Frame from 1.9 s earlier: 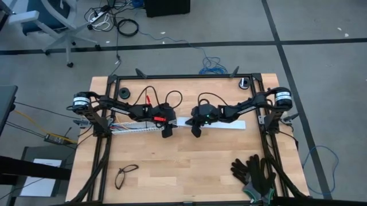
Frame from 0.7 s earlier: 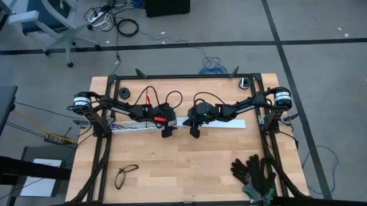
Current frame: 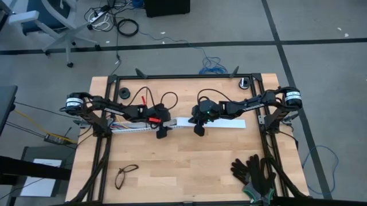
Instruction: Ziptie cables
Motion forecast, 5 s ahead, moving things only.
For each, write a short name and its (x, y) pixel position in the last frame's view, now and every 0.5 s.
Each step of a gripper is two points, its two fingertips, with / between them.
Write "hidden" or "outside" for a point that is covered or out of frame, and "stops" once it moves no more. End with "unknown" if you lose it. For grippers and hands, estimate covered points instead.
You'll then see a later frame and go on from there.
robot's right gripper: (188, 122)/(188, 122) (190, 123)/(190, 123) (187, 124)/(187, 124) (187, 121)/(187, 121) (186, 122)/(186, 122) (177, 124)/(177, 124) (181, 122)/(181, 122) (173, 124)/(173, 124) (179, 116)/(179, 116) (196, 115)/(196, 115) (194, 116)/(194, 116)

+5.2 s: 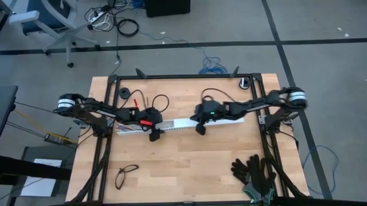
white duct cover: (209, 120) (207, 123) (206, 119) (203, 119) (202, 119) (198, 120) (199, 126) (199, 122) (200, 118) stops
robot's left gripper: (163, 123)/(164, 131) (164, 124)/(165, 131) (164, 122)/(166, 129) (164, 122)/(166, 129) (164, 122)/(166, 129) (164, 122)/(166, 129) (165, 125)/(166, 133) (167, 120)/(169, 128) (169, 117)/(171, 125) (158, 114)/(160, 122) (152, 120)/(153, 129)
robot's right gripper: (190, 119)/(190, 119) (177, 124)/(177, 124) (177, 122)/(177, 121) (171, 126)/(171, 126) (178, 122)/(178, 122) (168, 124)/(168, 124) (168, 125)/(168, 125) (170, 126)/(170, 126) (178, 119)/(178, 119) (186, 120)/(186, 120) (185, 119)/(185, 119)

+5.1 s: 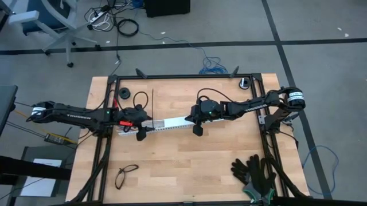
robot's left gripper: (153, 120)/(154, 128) (156, 120)/(157, 129) (160, 123)/(161, 132) (160, 119)/(161, 128) (159, 117)/(160, 126) (155, 115)/(156, 124) (156, 119)/(157, 125) (158, 120)/(159, 125) (160, 119)/(160, 125) (163, 113)/(164, 123) (153, 111)/(155, 120)
robot's right gripper: (185, 119)/(185, 119) (185, 119)/(185, 119) (185, 120)/(185, 120) (185, 120)/(185, 120) (185, 120)/(185, 120) (185, 121)/(185, 121) (184, 122)/(184, 122) (168, 125)/(168, 125) (177, 121)/(177, 121) stops

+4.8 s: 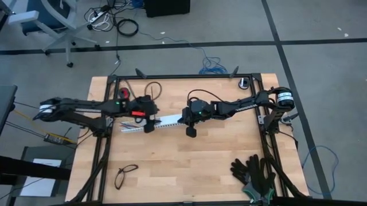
black zip tie: (154, 105) (154, 105) (154, 105) (154, 104) (155, 103) (156, 103) (158, 104) (157, 104) (158, 104) (159, 104) (161, 105)
robot's left gripper: (161, 111)/(162, 121) (147, 119)/(148, 127) (149, 119)/(151, 127) (151, 118)/(153, 126) (149, 118)/(150, 126) (152, 119)/(153, 125) (153, 119)/(154, 125) (153, 119)/(154, 125) (153, 120)/(154, 125) (155, 119)/(156, 125) (156, 118)/(158, 127)
robot's right gripper: (178, 122)/(178, 122) (179, 122)/(179, 122) (178, 123)/(178, 123) (178, 123)/(178, 123) (178, 123)/(178, 123) (178, 117)/(178, 117) (161, 122)/(161, 122) (181, 115)/(181, 115) (166, 119)/(166, 119) (175, 116)/(175, 116) (176, 116)/(176, 116)

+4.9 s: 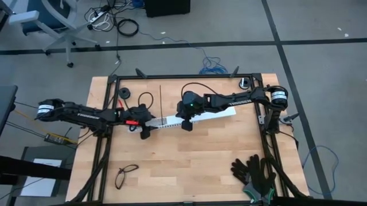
white duct cover: (201, 115) (201, 115) (199, 116) (198, 116) (198, 116) (198, 116) (197, 115) (196, 113) (187, 115) stops
black zip tie: (161, 105) (161, 105) (159, 106) (159, 107) (159, 106) (159, 106) (158, 107) (157, 106) (158, 118) hidden hidden
robot's right gripper: (176, 116)/(176, 116) (176, 116)/(176, 116) (182, 120)/(182, 120) (168, 124)/(168, 124) (171, 119)/(171, 119) (173, 119)/(173, 119) (177, 120)/(177, 120) (177, 120)/(177, 120) (161, 124)/(161, 124) (164, 119)/(164, 119) (166, 120)/(166, 120)

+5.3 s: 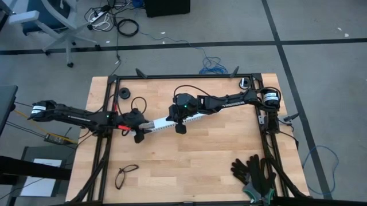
robot's left gripper: (149, 123)/(151, 131) (149, 125)/(151, 132) (149, 125)/(151, 130) (151, 122)/(152, 128) (156, 119)/(157, 125) (158, 119)/(161, 127) (153, 124)/(155, 133) (148, 124)/(151, 132) (148, 122)/(151, 129) (150, 122)/(152, 128) (152, 121)/(154, 127)
robot's right gripper: (166, 120)/(166, 120) (169, 119)/(169, 119) (163, 124)/(163, 124) (158, 119)/(158, 119) (174, 116)/(174, 116) (175, 116)/(175, 116) (174, 116)/(174, 116) (174, 115)/(174, 115) (176, 118)/(176, 118) (181, 114)/(181, 114) (162, 122)/(162, 122)

